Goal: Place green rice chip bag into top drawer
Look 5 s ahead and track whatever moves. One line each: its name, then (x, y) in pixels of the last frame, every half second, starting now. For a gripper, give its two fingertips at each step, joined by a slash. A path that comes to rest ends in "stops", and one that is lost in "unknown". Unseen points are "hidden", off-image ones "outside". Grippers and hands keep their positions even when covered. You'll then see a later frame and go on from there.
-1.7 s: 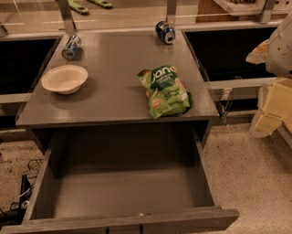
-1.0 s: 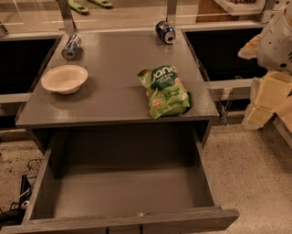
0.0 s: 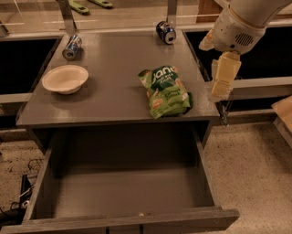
robot gripper with yellow fingers: (200, 47)/(214, 100) (193, 51)/(206, 98) (184, 48)/(199, 96) (172, 44)/(189, 94) (156, 46)/(174, 94) (155, 54)/(171, 99) (155, 62)/(168, 104) (154, 69)/(165, 107) (155, 76)/(162, 103) (155, 76)/(161, 100) (154, 71)/(160, 94)

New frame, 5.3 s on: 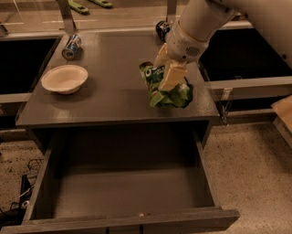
green rice chip bag: (167, 86) (169, 78) (171, 80) (172, 88) (172, 96) (168, 103) (162, 119) (160, 131) (159, 143) (159, 150) (158, 154)
robot gripper with yellow fingers: (154, 66)/(160, 89) (156, 55)/(161, 79) (156, 55)/(161, 79) (157, 62)/(161, 86) (159, 71)/(162, 95) (155, 80)/(158, 104) (150, 98)/(153, 120) (149, 110)/(152, 132) (149, 122)/(151, 143) (149, 130)/(152, 150) (148, 136)/(151, 154)

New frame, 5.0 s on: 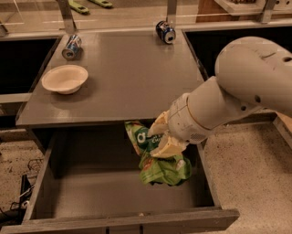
green rice chip bag: (158, 154) (159, 159) (156, 163) (153, 168) (151, 170) (149, 172) (148, 174) (148, 178) (148, 181) stops
robot gripper with yellow fingers: (148, 136)/(151, 154) (148, 141)/(151, 159) (146, 146)/(149, 163) (144, 151)/(147, 168) (141, 154)/(144, 170) (139, 156)/(142, 172) (138, 158)/(140, 174) (138, 162)/(140, 178) (138, 166)/(139, 181) stops

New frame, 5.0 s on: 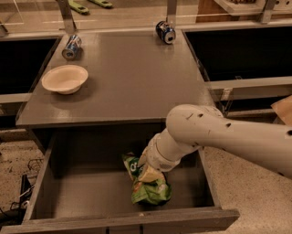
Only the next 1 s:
robot gripper with yellow fingers: (138, 165)/(139, 180) (139, 159)/(141, 185) (143, 141)/(146, 201)

